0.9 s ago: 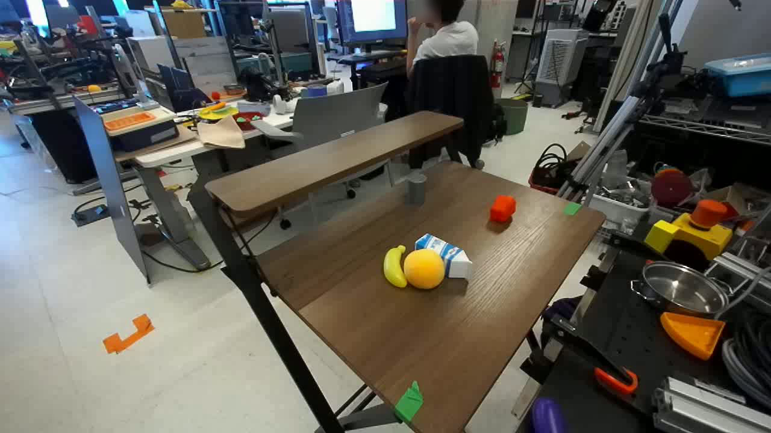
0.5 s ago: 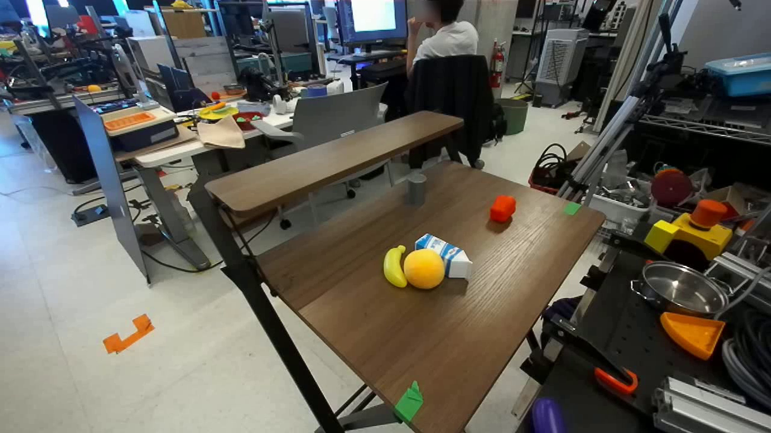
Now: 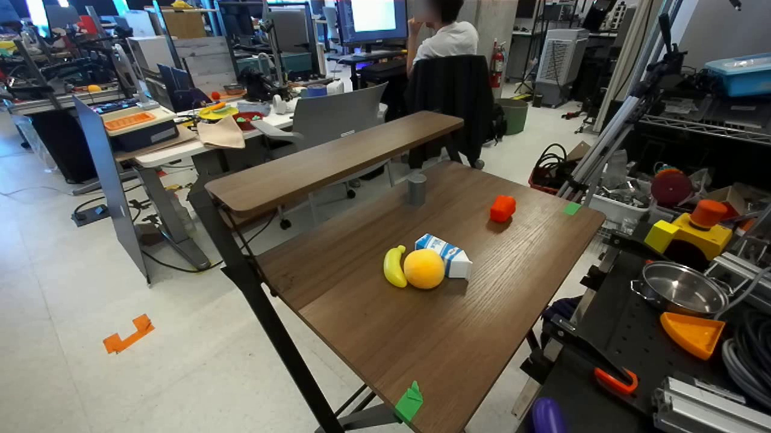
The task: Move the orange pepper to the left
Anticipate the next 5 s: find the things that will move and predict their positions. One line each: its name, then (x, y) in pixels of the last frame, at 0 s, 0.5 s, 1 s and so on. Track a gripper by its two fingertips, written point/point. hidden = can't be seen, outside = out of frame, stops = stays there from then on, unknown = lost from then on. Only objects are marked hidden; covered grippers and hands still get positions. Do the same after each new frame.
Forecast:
gripper: (604, 9)/(590, 28) (604, 12)/(590, 30) (578, 100)/(553, 108) (531, 169)/(494, 168) (505, 202)/(466, 195) (514, 205)/(475, 196) (518, 199)/(478, 192) (532, 198)/(491, 194) (536, 199)/(495, 197) (524, 209)/(496, 207) (517, 209)/(496, 208)

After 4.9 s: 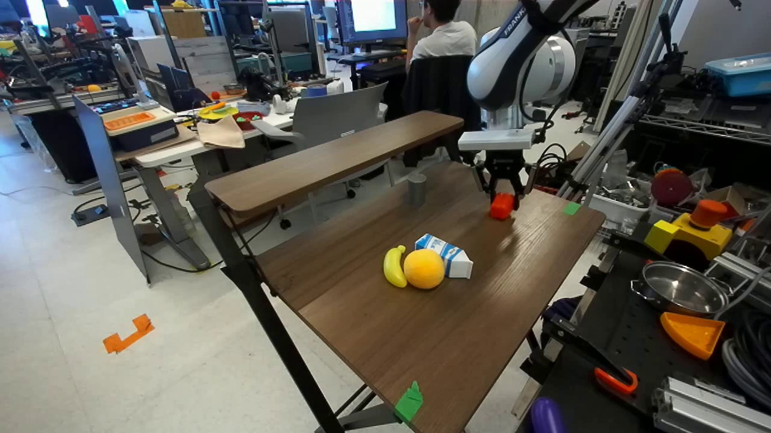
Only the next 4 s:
orange bell pepper: (502, 206) (500, 197) (477, 190) (458, 192) (447, 211) (442, 225) stops
gripper: (517, 209)/(496, 207) (515, 200)/(493, 200) (492, 185)/(469, 187) (469, 190)/(447, 193) (457, 209)/(436, 214) (452, 224)/(431, 230) (450, 224)/(429, 230) (454, 220)/(424, 229) (454, 206)/(416, 216)

